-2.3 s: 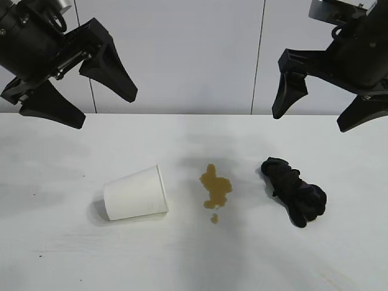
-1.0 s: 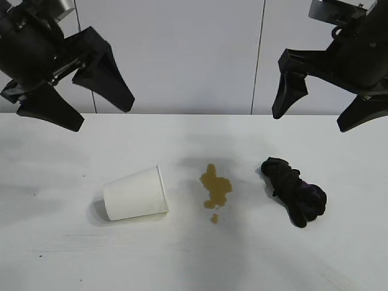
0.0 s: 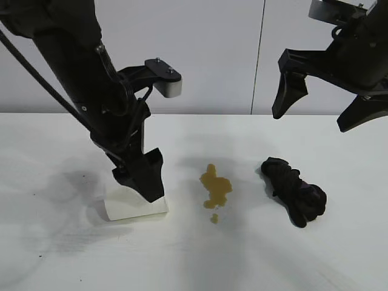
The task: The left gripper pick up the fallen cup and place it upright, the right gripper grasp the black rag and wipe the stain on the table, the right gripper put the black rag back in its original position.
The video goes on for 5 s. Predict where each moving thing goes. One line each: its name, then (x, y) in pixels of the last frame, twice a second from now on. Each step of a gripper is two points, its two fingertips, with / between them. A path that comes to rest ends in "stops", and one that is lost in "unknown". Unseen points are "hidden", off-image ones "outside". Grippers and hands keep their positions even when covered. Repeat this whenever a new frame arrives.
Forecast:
white paper cup: (136, 193) (136, 193) (137, 193) (148, 172) (127, 129) (99, 117) (90, 147) (91, 168) (85, 175) stops
robot's left gripper: (145, 175)/(159, 201) (146, 200)/(157, 229) (152, 202)/(160, 227) (164, 184)/(169, 205) (169, 129)/(175, 144) (109, 101)/(112, 115) (106, 138)/(108, 153) (108, 161)/(110, 175) (105, 149)/(111, 164) (65, 68)/(87, 62) (55, 84)/(85, 75)

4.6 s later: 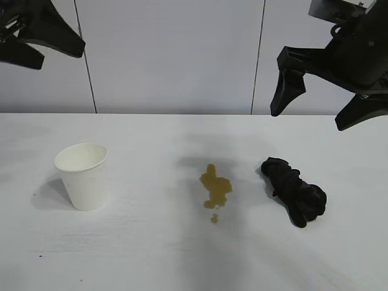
black rag: (295, 190) (295, 190) (295, 190) (295, 189) (271, 161) (233, 172) (218, 186) (213, 187) (206, 190) (219, 176) (215, 174)
robot's left gripper: (58, 64)/(84, 54) (58, 96)/(89, 86) (63, 110)/(94, 98) stops
robot's right gripper: (289, 118)/(329, 126) (290, 125)/(331, 133) (296, 177)/(330, 178) (290, 187)/(311, 188) (275, 175)/(281, 175) (206, 156)/(213, 156) (208, 192)/(214, 191) (232, 168)/(237, 168) (196, 191)/(202, 191) (214, 178)/(219, 179) (214, 172)/(219, 172)

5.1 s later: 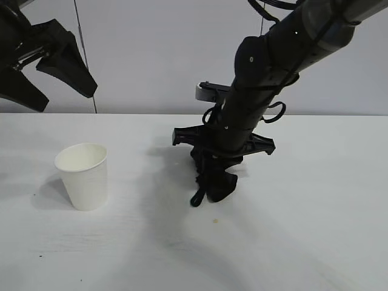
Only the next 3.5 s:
black rag: (213, 175) (221, 206) (235, 222) (235, 188) (244, 190) stops
robot's right gripper: (208, 176)/(214, 177) (212, 204)/(219, 204) (227, 217)/(234, 217) (226, 184)/(233, 185) (217, 157)/(253, 164) (265, 112)/(304, 122) (262, 111)/(300, 123) (262, 111)/(300, 123)

